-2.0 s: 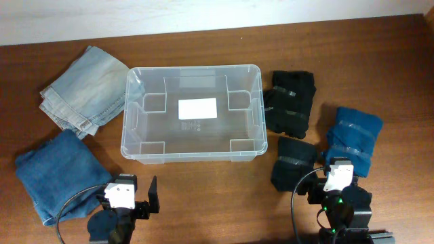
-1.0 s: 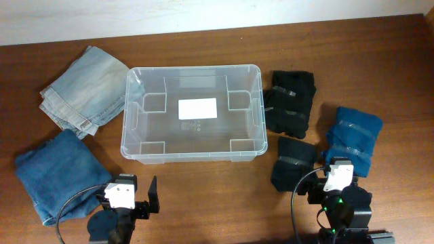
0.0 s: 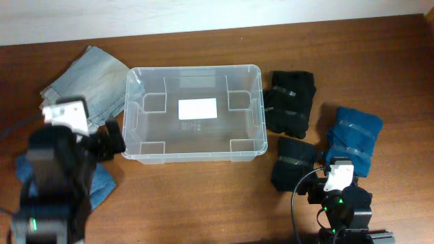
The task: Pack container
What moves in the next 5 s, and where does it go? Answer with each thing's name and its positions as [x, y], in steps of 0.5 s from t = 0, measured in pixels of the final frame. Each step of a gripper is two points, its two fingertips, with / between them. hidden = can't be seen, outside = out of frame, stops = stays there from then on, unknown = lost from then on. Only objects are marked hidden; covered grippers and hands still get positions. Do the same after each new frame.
folded dark blue jeans: [64, 176] [64, 176] [64, 176] [65, 175] [43, 155] [83, 126] [174, 99] [217, 96] [216, 107] [221, 111] [226, 114]
robot's left gripper: [62, 127]/[108, 118] [4, 197]/[26, 159] [16, 207]/[31, 177] [40, 195]/[47, 179] [33, 173]/[34, 170] [68, 67]/[72, 65] [180, 65]/[185, 62] [209, 83]/[214, 80] [212, 99]/[217, 96] [211, 100]/[216, 97] [225, 100]/[231, 97]

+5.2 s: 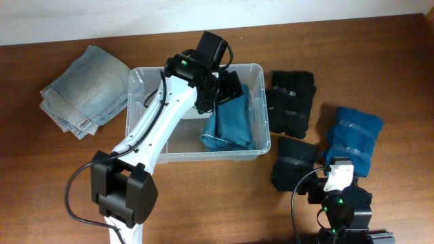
folded dark blue jeans: [227, 117] [217, 118] stops
folded light blue jeans: [88, 91] [88, 91] [88, 91] [88, 91] [95, 87] [102, 83] [91, 89] [76, 98] [59, 69] [157, 77] [186, 92]
robot's left gripper: [214, 104]/[240, 92] [144, 95]/[168, 79] [44, 108]/[64, 80] [53, 139]/[66, 114] [68, 119]/[80, 100] [85, 111]/[85, 110] [66, 112]/[67, 110] [47, 103]/[48, 101] [38, 56]/[41, 55] [153, 64]/[155, 64] [179, 88]/[181, 89]

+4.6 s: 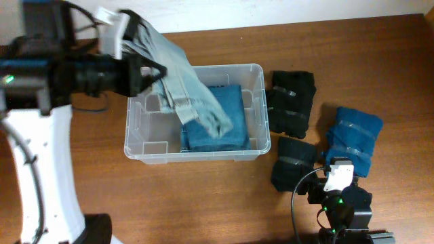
folded light blue jeans: [182, 83] [188, 94] [191, 98] [208, 96] [230, 95] [218, 103] [207, 110] [202, 113] stops
robot's left gripper: [164, 74]/[166, 74] [183, 91]/[185, 92] [162, 91]/[164, 92] [217, 74]/[219, 75] [213, 87]/[215, 88] [157, 89]/[171, 94] [163, 79]/[178, 83] [153, 75]/[166, 76] [41, 86]/[96, 75] [35, 90]/[91, 79] [35, 90]/[92, 79]

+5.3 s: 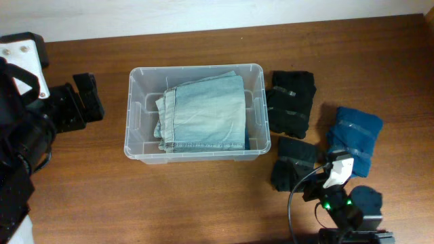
blue taped clothing bundle: [353, 144] [353, 144] [353, 144] [353, 144] [344, 136] [302, 107] [208, 90] [160, 116] stops
robot's left gripper: [35, 90]/[91, 79] [35, 90]/[91, 79] [35, 90]/[91, 79] [35, 90]/[91, 79] [35, 90]/[91, 79] [39, 105]/[95, 94] [41, 113]/[97, 102] stops
robot's right gripper: [289, 159]/[320, 152] [293, 118]/[324, 122] [362, 98]/[386, 121] [357, 126]/[376, 149] [349, 132]/[352, 137] [316, 87]/[319, 89] [183, 82]/[187, 81] [159, 106]/[164, 108] [176, 90]/[198, 98] [221, 92]/[246, 96] [318, 87]/[341, 106]

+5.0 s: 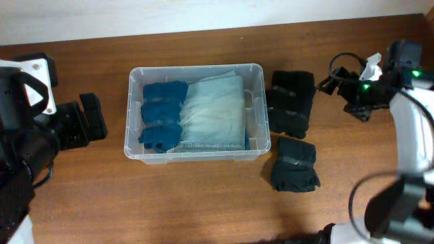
large black taped clothing bundle: [290, 103] [290, 103] [286, 101] [288, 97] [245, 100] [228, 108] [232, 115] stops
robot's right gripper: [318, 87]/[341, 106] [298, 98]/[315, 114] [289, 109]/[290, 110] [293, 84]/[295, 85] [242, 93]/[243, 93] [232, 106]/[237, 106] [240, 101]/[257, 101] [236, 108]/[236, 108] [235, 119]/[246, 117] [280, 88]/[317, 96] [312, 132]/[339, 152]

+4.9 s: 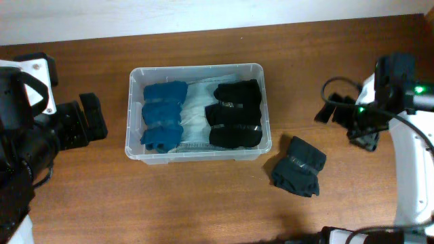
small black taped clothing bundle: [299, 167] [299, 167] [299, 169] [307, 120] [229, 96] [193, 112] [198, 114] stops
robot's right gripper: [316, 120]/[345, 140] [309, 160]/[329, 183] [305, 181]/[306, 182] [318, 128]/[318, 129] [230, 87]/[230, 87] [196, 119]/[208, 120] [208, 99]/[220, 98] [195, 111]/[198, 110] [203, 110]/[225, 101] [252, 103]/[295, 88] [340, 117]/[397, 111]

